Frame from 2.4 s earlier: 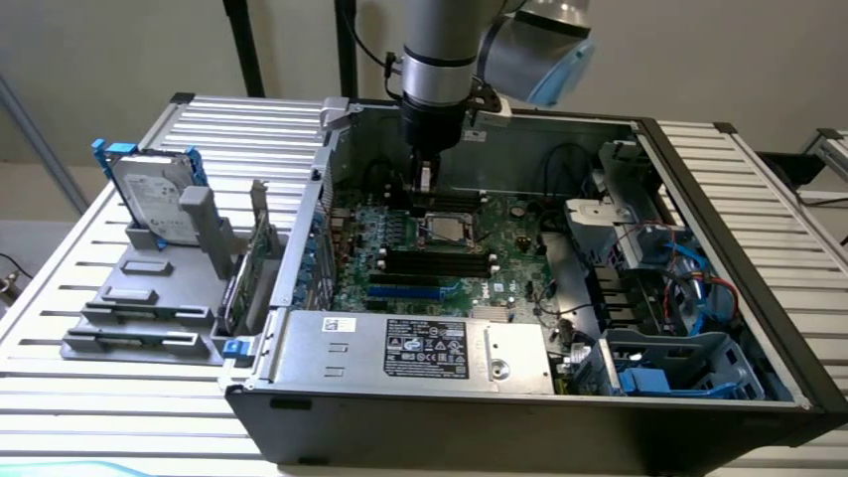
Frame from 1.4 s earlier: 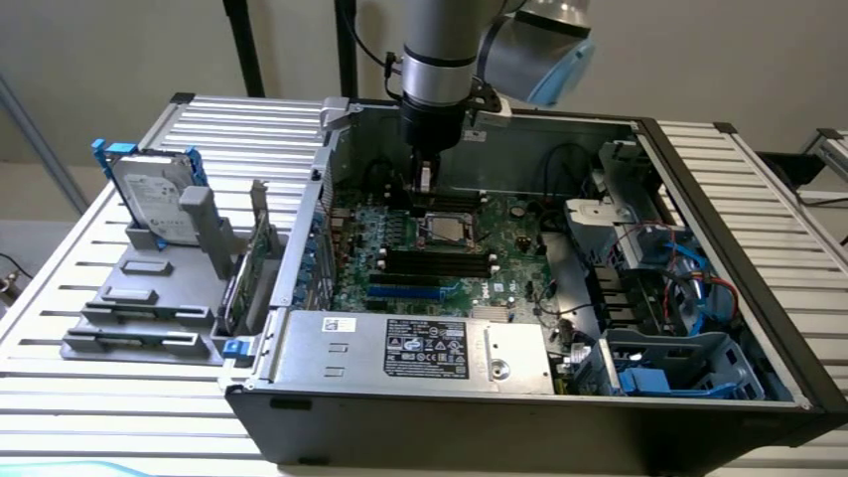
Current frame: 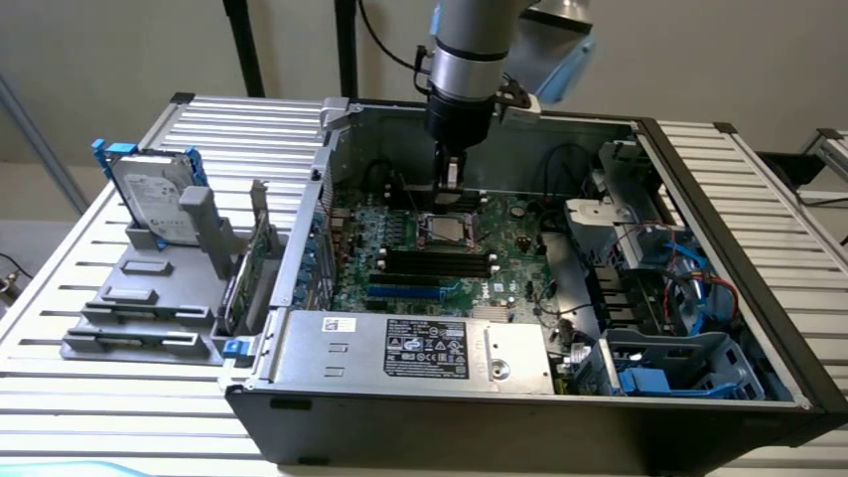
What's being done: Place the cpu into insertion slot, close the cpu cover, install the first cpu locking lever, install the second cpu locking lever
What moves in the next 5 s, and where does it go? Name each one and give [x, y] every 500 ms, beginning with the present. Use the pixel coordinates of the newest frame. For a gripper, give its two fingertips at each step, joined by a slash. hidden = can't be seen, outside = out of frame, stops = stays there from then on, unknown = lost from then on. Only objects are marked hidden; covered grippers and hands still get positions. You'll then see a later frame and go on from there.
gripper: [439, 214]/[439, 214] [456, 210]/[456, 209] [473, 205]/[473, 205] [490, 205]/[490, 205] [507, 205]/[507, 205] [522, 206]/[522, 205] [521, 210]/[521, 210] [518, 215]/[518, 215] [514, 218]/[514, 217] [509, 217]/[509, 216] [500, 215]/[500, 215]

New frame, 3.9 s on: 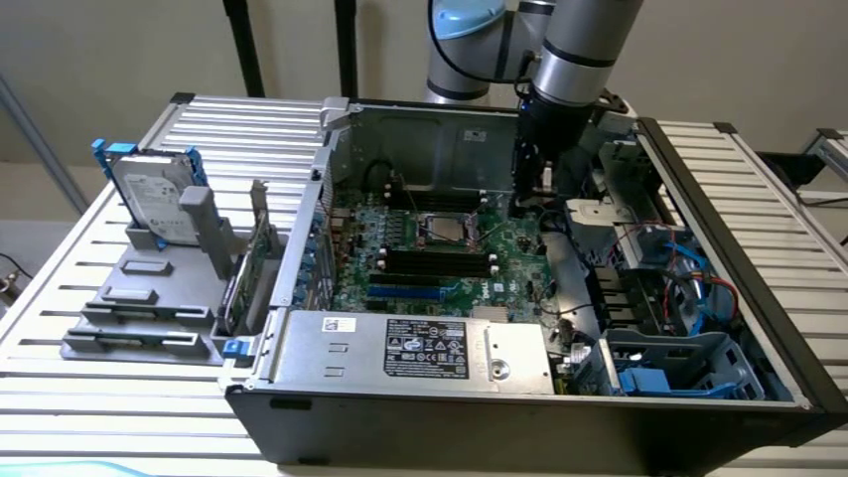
metal cpu cover: [492, 216] [485, 214] [478, 212] [470, 213] [453, 224] [447, 228] stops
gripper: [515, 218]/[515, 217] [510, 217]/[510, 217] [502, 215]/[502, 215] [490, 214]/[490, 213] [476, 213]/[476, 213] [463, 212]/[462, 212] [448, 211]/[448, 211] [431, 212]/[431, 212] [422, 217]/[422, 217] [422, 222]/[422, 222] [421, 227]/[421, 227]

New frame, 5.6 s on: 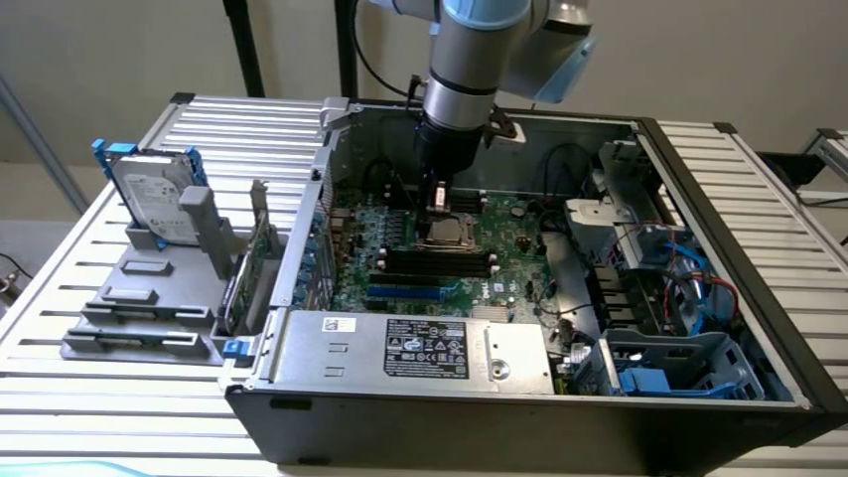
gripper: [421, 233]/[421, 232] [420, 236]/[420, 236] [421, 235]/[420, 235] [418, 228]/[418, 227] [404, 225]/[404, 225] [396, 224]/[396, 224] [396, 224]/[396, 224] [396, 224]/[396, 224] [396, 224]/[396, 224] [388, 223]/[388, 223] [383, 217]/[383, 217]

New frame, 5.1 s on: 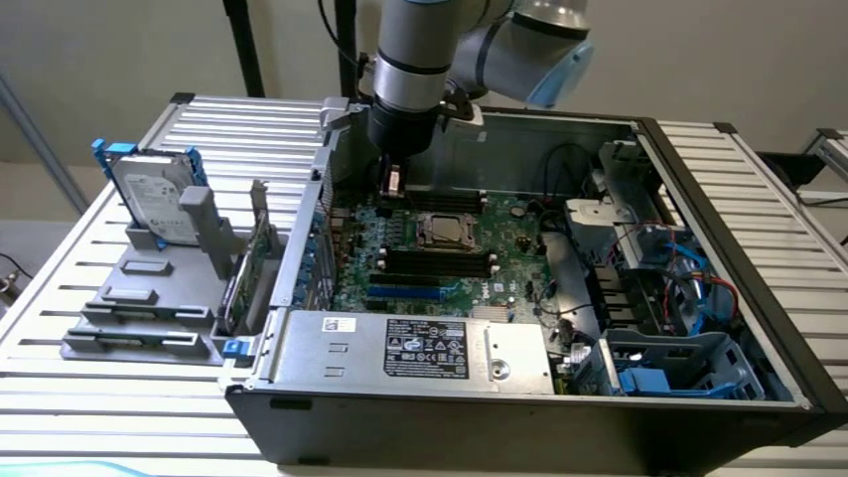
gripper: [383, 216]/[383, 215] [383, 211]/[383, 210] [383, 207]/[383, 207] [384, 206]/[384, 205] [385, 205]/[385, 204] [386, 204]/[386, 204] [386, 203]/[387, 203] [387, 202]/[387, 201] [387, 198]/[388, 198] stops

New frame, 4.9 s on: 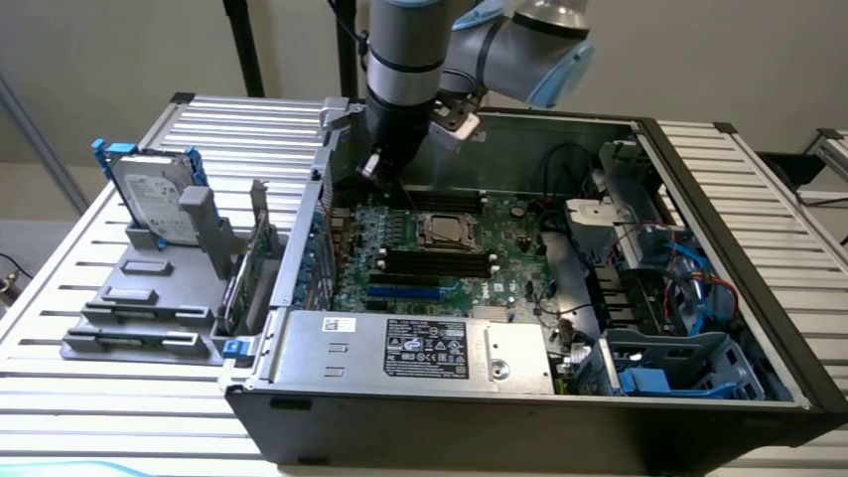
thin metal cpu locking lever: [408, 193] [408, 193] [408, 193] [409, 193] [409, 192] [411, 192] [414, 190] [418, 189] [423, 189] [432, 193] [436, 195]
gripper: [388, 193]/[388, 192] [389, 190]/[389, 189] [390, 186]/[390, 186] [391, 183]/[391, 183] [393, 183]/[393, 183] [396, 183]/[397, 183] [401, 183]/[402, 183] [407, 183]/[407, 182] [413, 182]/[414, 182] [422, 183]/[423, 182] [423, 183]/[424, 183]

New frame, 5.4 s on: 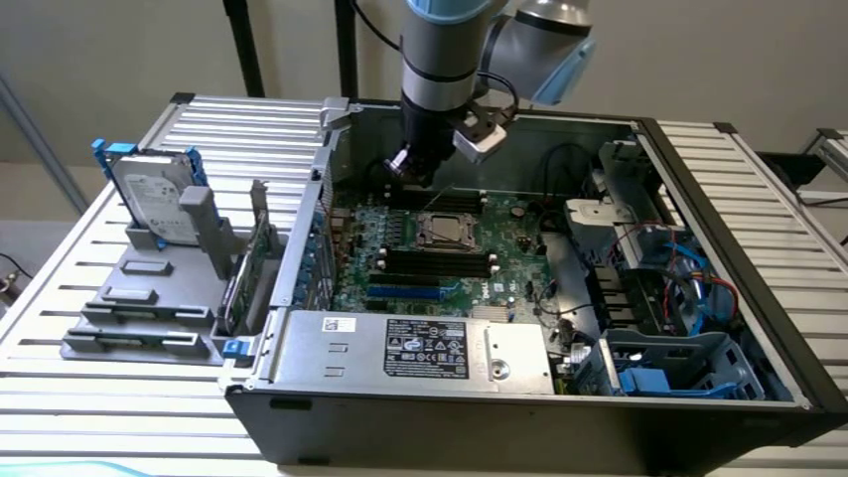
gripper: [423, 187]/[423, 186] [422, 192]/[423, 191] [422, 196]/[422, 196] [422, 201]/[422, 201] [421, 205]/[422, 205] [421, 206]/[422, 206] [423, 207]/[423, 207] [425, 208]/[425, 208] [428, 208]/[428, 208] [432, 208]/[432, 208] [435, 209]/[435, 208]

